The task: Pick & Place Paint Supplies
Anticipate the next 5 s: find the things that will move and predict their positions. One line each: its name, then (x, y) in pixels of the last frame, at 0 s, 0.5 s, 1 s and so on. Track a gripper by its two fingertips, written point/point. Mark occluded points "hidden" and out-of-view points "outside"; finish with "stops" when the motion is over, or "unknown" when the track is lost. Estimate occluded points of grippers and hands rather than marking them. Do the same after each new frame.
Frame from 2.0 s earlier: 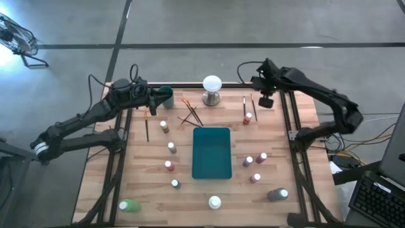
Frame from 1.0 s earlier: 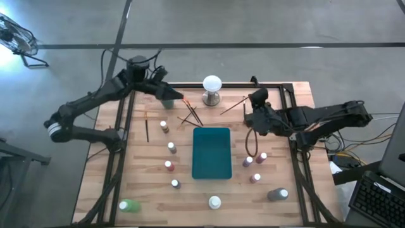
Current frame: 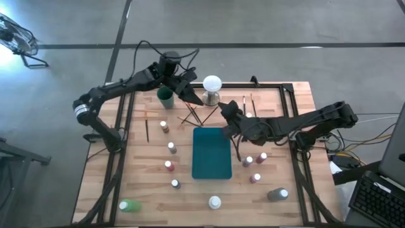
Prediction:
thin dark paintbrush: (212, 113) (208, 112) (202, 115) (200, 114) (200, 113) (201, 112) (196, 104) (187, 91) (177, 79) (169, 80) (163, 85)
robot's left gripper: (203, 105)/(202, 104) (207, 108)/(207, 106) (209, 108)/(208, 106) (210, 111)/(210, 109) (210, 110)/(210, 110) (211, 110)/(211, 110) (208, 101)/(208, 101) (197, 80)/(197, 80) (182, 70)/(183, 70) (170, 76)/(170, 76) (164, 78)/(165, 78)
robot's right gripper: (219, 103)/(219, 103) (217, 100)/(217, 100) (212, 98)/(212, 98) (211, 98)/(211, 98) (211, 99)/(211, 99) (211, 101)/(211, 100) (228, 95)/(230, 88) (250, 92)/(254, 84) (250, 97)/(253, 92) (253, 92)/(255, 88) (254, 88)/(256, 85)

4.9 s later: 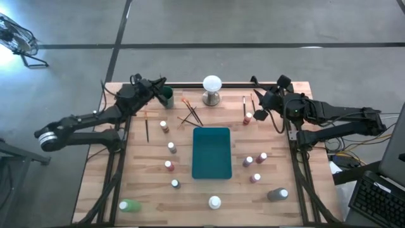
thin dark paintbrush: (163, 84) (164, 86) (164, 88) (165, 90) (165, 91) stops
robot's left gripper: (166, 78)/(166, 78) (163, 79)/(163, 80) (167, 82)/(167, 82) (167, 85)/(167, 86) (168, 87)/(168, 87) (168, 89)/(168, 89) (168, 89)/(169, 89) (170, 86)/(171, 87) (169, 81)/(172, 84) (161, 74)/(163, 79) (153, 76)/(155, 80)

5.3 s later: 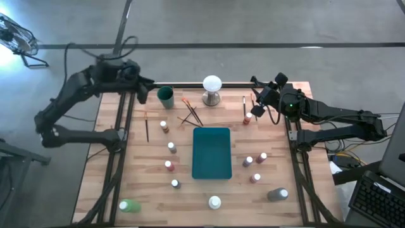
robot's left gripper: (154, 82)/(157, 86) (170, 103)/(174, 107) (178, 112)/(182, 116) (179, 116)/(182, 119) (176, 122)/(179, 126) (178, 122)/(181, 125) (179, 122)/(183, 125) (179, 124)/(182, 127) (179, 125)/(182, 128) (180, 124)/(181, 125) (181, 125)/(181, 125)

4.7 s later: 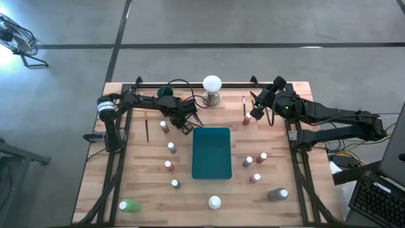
thin dark paintbrush: (189, 115) (190, 114) (193, 108) (194, 104) (197, 105) stops
robot's left gripper: (180, 125)/(181, 125) (179, 125)/(179, 125) (181, 118)/(181, 118) (185, 117)/(185, 117) (191, 115)/(192, 115) stops
robot's right gripper: (250, 91)/(255, 85) (251, 91)/(254, 86) (251, 90)/(254, 86) (232, 102)/(233, 99) (211, 103)/(211, 99) (207, 105)/(206, 98) (206, 106)/(204, 100) (204, 106)/(203, 100) (203, 103)/(202, 98) (200, 102)/(198, 97) (200, 97)/(200, 94)

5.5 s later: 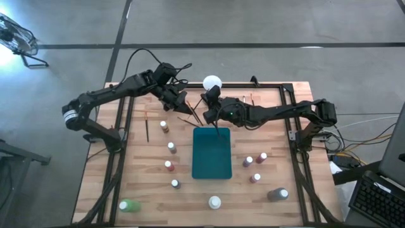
thin dark paintbrush: (199, 103) (200, 103) (218, 108) (216, 105) (213, 103) (211, 102) (210, 101) (210, 100) (210, 100) (204, 97) (190, 89)
robot's left gripper: (192, 114)/(192, 114) (192, 113)/(194, 112) (194, 107)/(195, 111) (211, 93)/(210, 104) (214, 92)/(213, 104) (217, 94)/(215, 106) (217, 95)/(216, 102) (217, 98)/(217, 98) (216, 98)/(216, 99) (211, 96)/(211, 97) (193, 80)/(193, 81)
robot's right gripper: (202, 94)/(201, 94) (203, 95)/(203, 95) (215, 110)/(215, 110) (215, 110)/(215, 110) (212, 108)/(212, 107) (210, 106)/(210, 105) (210, 106)/(210, 105) (210, 106)/(210, 106) (213, 106)/(213, 102) (224, 106)/(225, 98) (236, 101)/(238, 94)

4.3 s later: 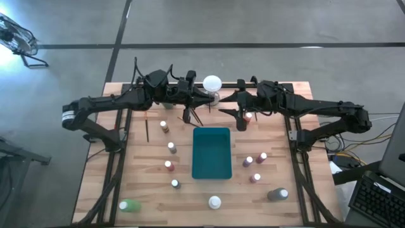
thin dark paintbrush: (209, 99) (196, 92) (182, 85) (169, 81) (165, 84) (163, 86) (166, 89) (167, 90) (168, 92) stops
robot's left gripper: (214, 98)/(213, 98) (201, 87)/(201, 87) (185, 74)/(185, 74) (171, 73)/(171, 73) (166, 76)/(167, 77) (164, 79)/(164, 79) (167, 81)/(168, 81) (170, 85)/(170, 85) (170, 88)/(170, 88) stops
robot's right gripper: (219, 109)/(220, 101) (231, 103)/(233, 95) (241, 97)/(244, 92) (246, 96)/(248, 92) (246, 92)/(248, 90) stops

